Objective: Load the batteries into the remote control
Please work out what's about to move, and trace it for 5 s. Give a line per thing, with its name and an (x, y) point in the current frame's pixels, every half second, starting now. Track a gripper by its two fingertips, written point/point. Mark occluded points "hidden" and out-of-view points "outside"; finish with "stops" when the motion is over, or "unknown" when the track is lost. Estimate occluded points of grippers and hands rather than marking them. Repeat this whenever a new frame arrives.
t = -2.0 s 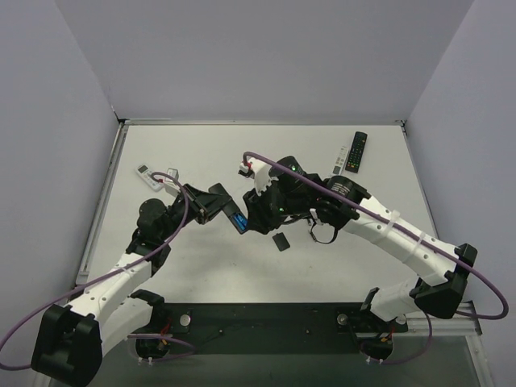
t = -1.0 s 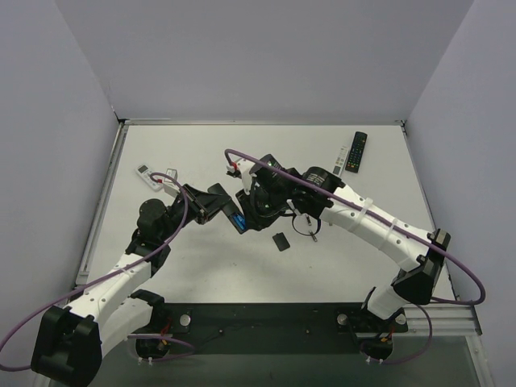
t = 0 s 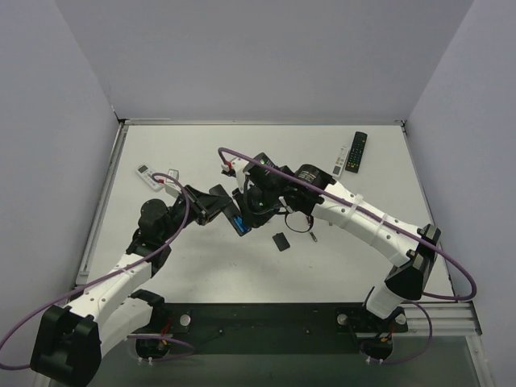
black remote control: (231, 210) (229, 209) (229, 210) (229, 210) (229, 211) (229, 211) (230, 212) (230, 214) (230, 216) (225, 226) (224, 228)
blue battery: (241, 223) (239, 221) (240, 222) (240, 222) (241, 222) (241, 223) (242, 223) (242, 226) (241, 230) (237, 238) (235, 240)
robot's left gripper: (230, 199)/(231, 198) (230, 199)/(230, 197) (229, 201)/(230, 199) (229, 200)/(230, 199) (229, 201)/(230, 199) (230, 202)/(230, 200) (229, 201)/(229, 199) (231, 203)/(231, 201) (229, 206)/(230, 204) (224, 218)/(226, 217) (223, 218)/(225, 217)
robot's right gripper: (243, 225)/(245, 223) (241, 222)/(247, 217) (246, 227)/(251, 222) (247, 228)/(251, 226) (248, 228)/(250, 226) (247, 228)/(250, 227) (247, 227)/(249, 225) (240, 222)/(242, 220) (239, 224)/(250, 216) (272, 244)/(293, 231) (271, 249)/(290, 239)

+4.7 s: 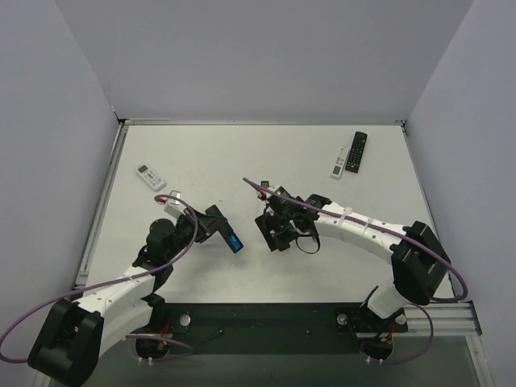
black remote control: (224, 228) (224, 228) (224, 228) (226, 226) (230, 219) (233, 216) stops
blue battery: (235, 240) (235, 240) (236, 239) (237, 238) (243, 231) hidden hidden hidden hidden hidden hidden
robot's left gripper: (224, 219)/(225, 218) (223, 218)/(225, 217) (223, 218)/(225, 217) (225, 217)/(226, 216) (229, 210)/(231, 208) (233, 207)/(234, 206) stops
robot's right gripper: (271, 246)/(291, 234) (273, 251)/(291, 242) (277, 247)/(287, 243) (279, 243)/(288, 237) (250, 231)/(259, 224) (249, 236)/(258, 228) stops

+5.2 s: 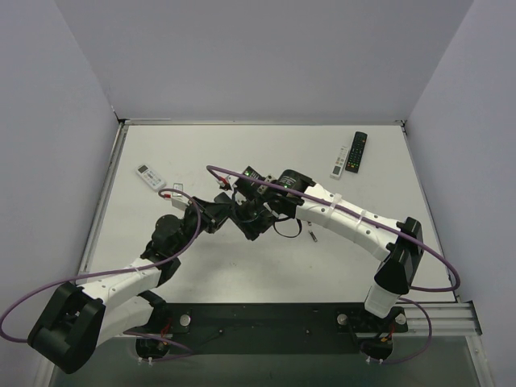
black remote control: (235, 216) (235, 217) (236, 216) (242, 213) (244, 212) (245, 213) (246, 214) (248, 214) (248, 214) (245, 211) (243, 210)
robot's left gripper: (236, 205)/(236, 204) (236, 204)/(236, 202) (237, 205)/(237, 204) (241, 206)/(241, 204) (243, 204)/(243, 203) (244, 206)/(244, 204) (244, 206)/(245, 205) (247, 208)/(247, 207) (247, 207)/(247, 205) (242, 202)/(242, 201) (242, 204)/(242, 202)
robot's right gripper: (248, 237)/(258, 228) (246, 239)/(260, 226) (252, 235)/(263, 213) (263, 247)/(260, 224) (257, 245)/(253, 226) (254, 244)/(251, 229) (253, 242)/(250, 229) (247, 234)/(245, 221) (242, 232)/(239, 216) (254, 236)/(251, 216) (256, 241)/(253, 225)

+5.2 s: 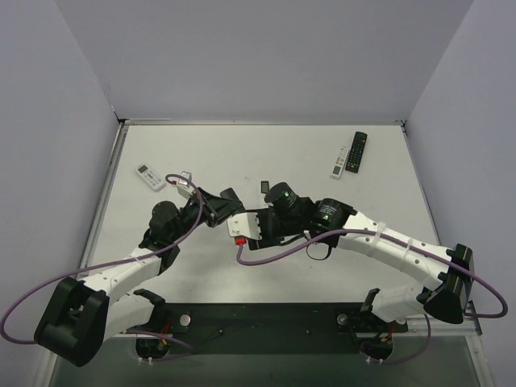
black remote control: (243, 210) (238, 211) (233, 210) (215, 209) (197, 215) (198, 221) stops
black battery cover: hidden hidden (239, 224) (219, 223) (194, 227) (195, 234) stops
robot's left gripper: (241, 204)/(241, 202) (238, 204)/(238, 202) (234, 204)/(235, 203) (213, 192)/(216, 191) (195, 206)/(198, 207) (195, 213)/(215, 220) (180, 200)/(206, 200) (180, 212)/(205, 208) (181, 212)/(205, 204) (183, 199)/(206, 191) (174, 192)/(197, 183)
robot's right gripper: (254, 238)/(252, 224) (250, 236)/(248, 226) (247, 239)/(246, 219) (275, 209)/(297, 193) (307, 201)/(335, 198) (330, 195)/(361, 201) (339, 187)/(370, 201) (352, 192)/(383, 205) (347, 207)/(379, 214) (341, 206)/(373, 211) (338, 203)/(370, 208)

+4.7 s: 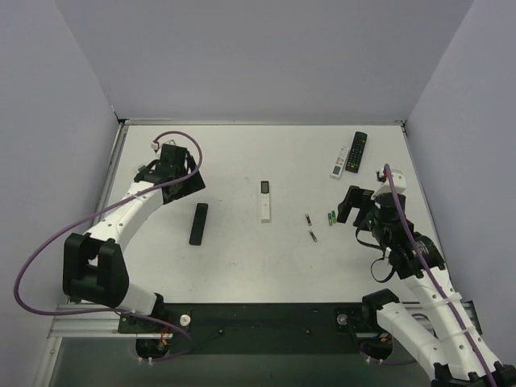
slim white remote control: (265, 202) (265, 202) (265, 202) (265, 202) (265, 200) (267, 191) (269, 177) (266, 176) (263, 173) (257, 163) (250, 152)
long white battery cover: hidden hidden hidden hidden hidden hidden (272, 181) (270, 179) (267, 179) (267, 185) (266, 191)
robot's left gripper: (176, 196)/(199, 187) (181, 187)/(204, 178) (238, 191)/(261, 190) (256, 201)/(274, 203) (260, 208)/(268, 208) (267, 193)/(272, 191) (271, 177)/(272, 176) (269, 176)/(269, 177) (266, 175)/(266, 175) (264, 176)/(264, 176) (260, 165)/(260, 164)
robot's right gripper: (339, 206)/(371, 211) (338, 204)/(369, 209) (337, 207)/(368, 212) (337, 207)/(368, 212) (329, 209)/(358, 213) (294, 206)/(312, 207) (279, 197)/(286, 198) (272, 192)/(273, 191) (263, 188)/(263, 187) (261, 190)/(261, 190) (260, 201)/(261, 200)

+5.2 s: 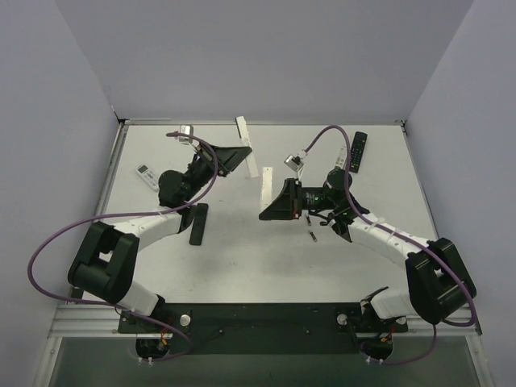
slim white remote control: (247, 147) (240, 168) (231, 185) (222, 193) (228, 192) (234, 188) (240, 193) (254, 211) (259, 219) (254, 214) (253, 212)
long white battery cover: (266, 193) (276, 200) (280, 219) stops
robot's left gripper: (250, 148)/(250, 147) (243, 169)/(244, 169) (230, 183)/(233, 184) (221, 192)/(225, 193) (228, 191)/(232, 192) (237, 186)/(239, 188) (237, 188)/(239, 189) (196, 183)/(213, 183) (209, 203)/(226, 199) (238, 208)/(251, 202) (246, 202)/(252, 199)
robot's right gripper: (260, 216)/(260, 215) (272, 212)/(274, 211) (292, 224)/(296, 222) (288, 224)/(297, 219) (251, 206)/(264, 202) (233, 204)/(235, 202) (233, 207)/(233, 205) (261, 228)/(266, 223) (268, 235)/(273, 229) (256, 230)/(262, 224) (253, 228)/(259, 223)

